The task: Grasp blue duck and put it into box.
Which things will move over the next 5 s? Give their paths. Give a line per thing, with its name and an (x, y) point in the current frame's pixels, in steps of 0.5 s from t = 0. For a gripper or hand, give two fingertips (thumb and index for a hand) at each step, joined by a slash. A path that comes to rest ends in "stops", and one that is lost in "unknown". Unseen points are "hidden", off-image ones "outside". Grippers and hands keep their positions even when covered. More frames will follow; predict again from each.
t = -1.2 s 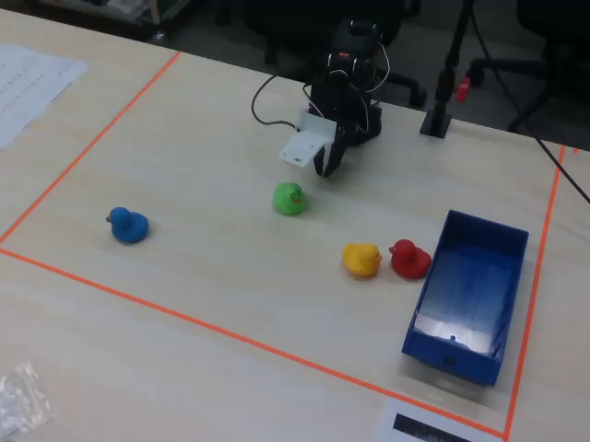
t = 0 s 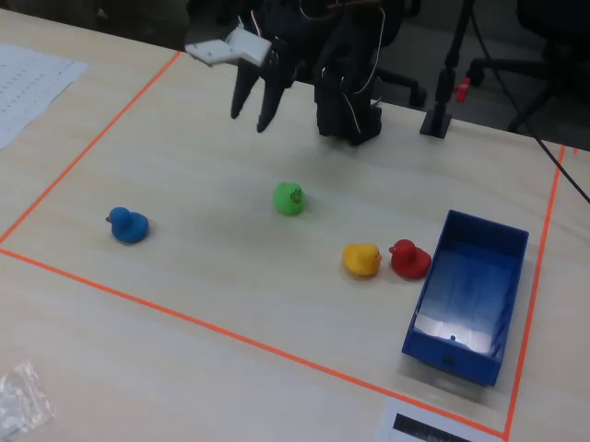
blue rubber duck: (129, 226) (129, 226) (129, 226) (129, 226) (129, 226) (129, 226) (129, 226) (129, 226) (129, 226) (128, 228) (175, 209)
human hand on the right: outside outside outside outside outside outside (512, 8)/(517, 17) (517, 7)/(520, 15) (517, 8)/(521, 18) (517, 11)/(522, 22) (504, 17)/(508, 29)
gripper: (231, 122)/(250, 134) (156, 74)/(168, 87) (90, 66)/(96, 79) (54, 101)/(59, 116) (52, 156)/(55, 175) (88, 184)/(94, 204) (95, 192)/(102, 212) (103, 205)/(110, 224) (110, 216)/(118, 235) (117, 226)/(121, 235) (147, 210)/(148, 214)

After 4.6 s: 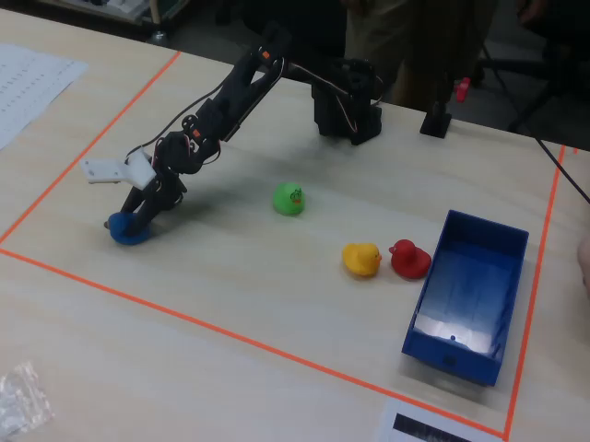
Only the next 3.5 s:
blue rubber duck: (128, 228) (187, 204) (471, 211) (476, 247) (481, 283) (485, 312) stops
human hand on the left: outside outside (313, 39)/(301, 49) (303, 40)/(291, 50) (294, 41)/(282, 52) (292, 38)/(280, 49) (312, 21)/(300, 29) (301, 15)/(292, 25)
human hand on the right: (517, 13)/(522, 24) (501, 18)/(504, 30) (470, 24)/(478, 29) (460, 28)/(467, 34) (450, 31)/(456, 39) (449, 33)/(455, 42) (476, 29)/(485, 39) (476, 36)/(476, 49)
gripper: (118, 226)/(121, 233) (188, 211)/(190, 214) (462, 225)/(471, 226) (455, 270)/(500, 278) (352, 182)/(353, 183) (320, 180)/(320, 180) (324, 176)/(324, 177) unknown

